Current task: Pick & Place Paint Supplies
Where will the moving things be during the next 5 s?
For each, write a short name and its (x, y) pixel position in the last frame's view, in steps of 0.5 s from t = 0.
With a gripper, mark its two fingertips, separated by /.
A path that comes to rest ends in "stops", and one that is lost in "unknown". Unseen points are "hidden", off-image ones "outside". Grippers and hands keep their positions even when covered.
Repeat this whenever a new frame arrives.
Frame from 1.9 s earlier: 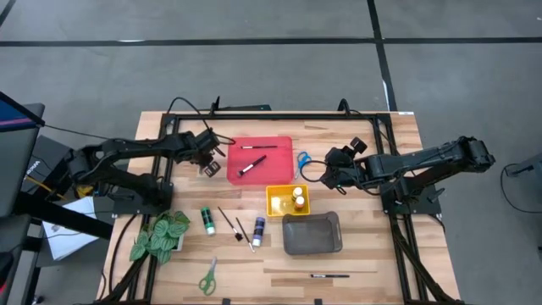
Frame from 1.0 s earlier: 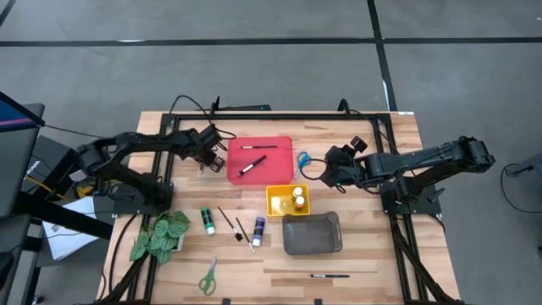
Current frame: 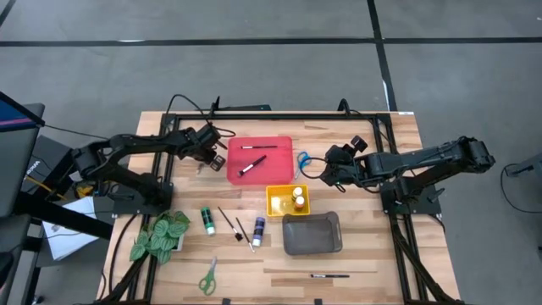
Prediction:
pink-handled scissors: (202, 163) (202, 164) (204, 166) (206, 167) (207, 169) (208, 169) (213, 169) (220, 174) (228, 182) (233, 188) (234, 190)
robot's left gripper: (210, 155)/(212, 156) (210, 161)/(211, 162) (210, 163)/(210, 163) (209, 163)/(209, 163) (215, 168)/(215, 168) (219, 170)/(219, 170) (226, 173)/(226, 173) (229, 180)/(229, 180) (234, 191)/(234, 192) (238, 197)/(238, 197) (238, 196)/(238, 196)
robot's right gripper: (329, 154)/(334, 148) (328, 155)/(334, 148) (328, 155)/(333, 148) (328, 155)/(333, 149) (328, 155)/(333, 148) (328, 155)/(333, 148) (327, 155)/(332, 148) (291, 167)/(292, 158) (264, 176)/(262, 168) (249, 189)/(245, 181) (247, 194)/(243, 187)

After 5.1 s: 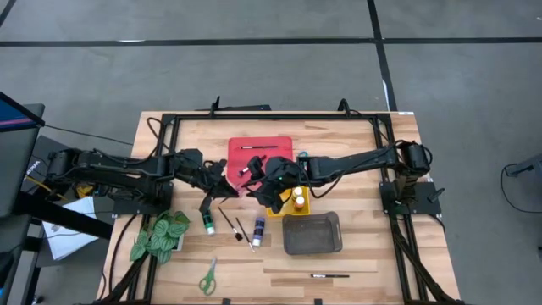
pink-handled scissors: (234, 190) (234, 191) (234, 192) (235, 192) (235, 193) (239, 193) (251, 176) (282, 156) (296, 192) (308, 225) (310, 233)
robot's left gripper: (239, 196)/(239, 196) (240, 197)/(240, 197) (240, 197)/(240, 197) (240, 197)/(240, 197) (240, 192)/(239, 196) (235, 182)/(234, 187) (234, 157)/(235, 164) (229, 137)/(231, 143) stops
robot's right gripper: (247, 194)/(243, 187) (245, 193)/(241, 186) (244, 192)/(241, 186) (244, 191)/(243, 190) (246, 191)/(245, 190) (251, 188)/(251, 187) (257, 184)/(257, 183) (298, 148)/(298, 147) (311, 190)/(312, 190) (321, 224)/(322, 224) (323, 234)/(324, 233)

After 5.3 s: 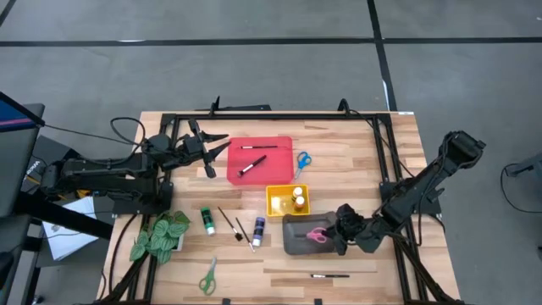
robot's left gripper: (229, 135)/(231, 141) (229, 136)/(232, 141) (230, 136)/(232, 142) (230, 137)/(232, 143) (228, 133)/(230, 138) (229, 135)/(231, 140) (232, 149)/(233, 155) (232, 148)/(233, 154) (237, 150)/(238, 155) stops
robot's right gripper: (323, 232)/(323, 232) (323, 233)/(324, 232) (322, 230)/(324, 226) (328, 232)/(327, 225) (319, 281)/(316, 273) outside/(312, 303) outside/(319, 302) (310, 285)/(311, 278) stops

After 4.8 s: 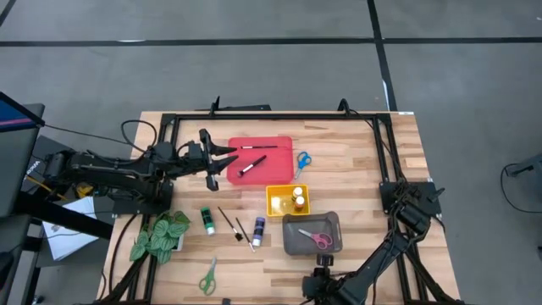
robot's left gripper: (237, 149)/(239, 155) (237, 149)/(239, 155) (238, 151)/(239, 157) (238, 151)/(239, 157) (239, 153)/(240, 159) (240, 159)/(241, 165) (230, 152)/(233, 157) (225, 154)/(227, 159) (223, 142)/(226, 147) stops
robot's right gripper: (311, 281)/(312, 274) (312, 280)/(312, 279) (312, 278)/(312, 278) (307, 277)/(307, 277) (301, 267)/(301, 267) (282, 214)/(282, 214) (251, 171)/(251, 171) (256, 147)/(256, 147) (244, 154)/(244, 154) stops

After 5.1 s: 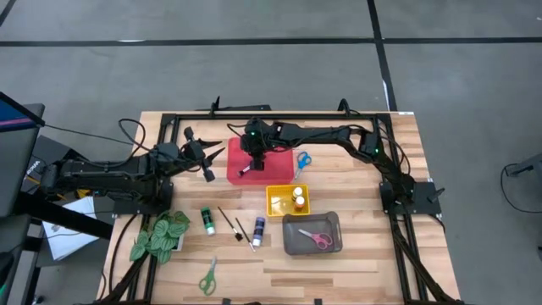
robot's right gripper: (246, 150)/(246, 150) (247, 152)/(247, 148) (251, 164)/(251, 159) (270, 197)/(270, 191) (288, 196)/(290, 189) (318, 192)/(319, 186) (323, 161)/(327, 158) (312, 151)/(316, 149) (311, 159)/(315, 158) (310, 160)/(315, 158) (335, 162)/(339, 159)

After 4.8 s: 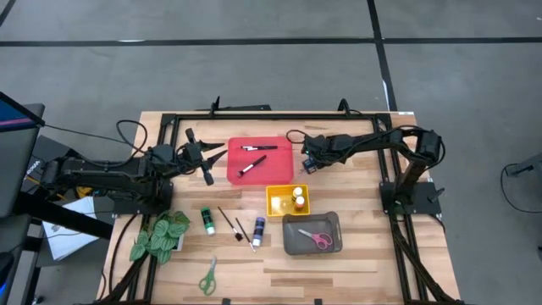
blue-handled scissors: (307, 162) hidden hidden hidden hidden hidden hidden hidden (323, 163) (322, 172) (318, 199)
robot's right gripper: (322, 161)/(326, 159) (336, 161)/(340, 159) (325, 152)/(330, 151) (326, 155)/(330, 154) (329, 158)/(334, 158) (328, 160)/(331, 159) (323, 161)/(324, 161) (323, 159)/(323, 159) (321, 154)/(321, 154) (318, 168)/(318, 168) (314, 196)/(314, 196)

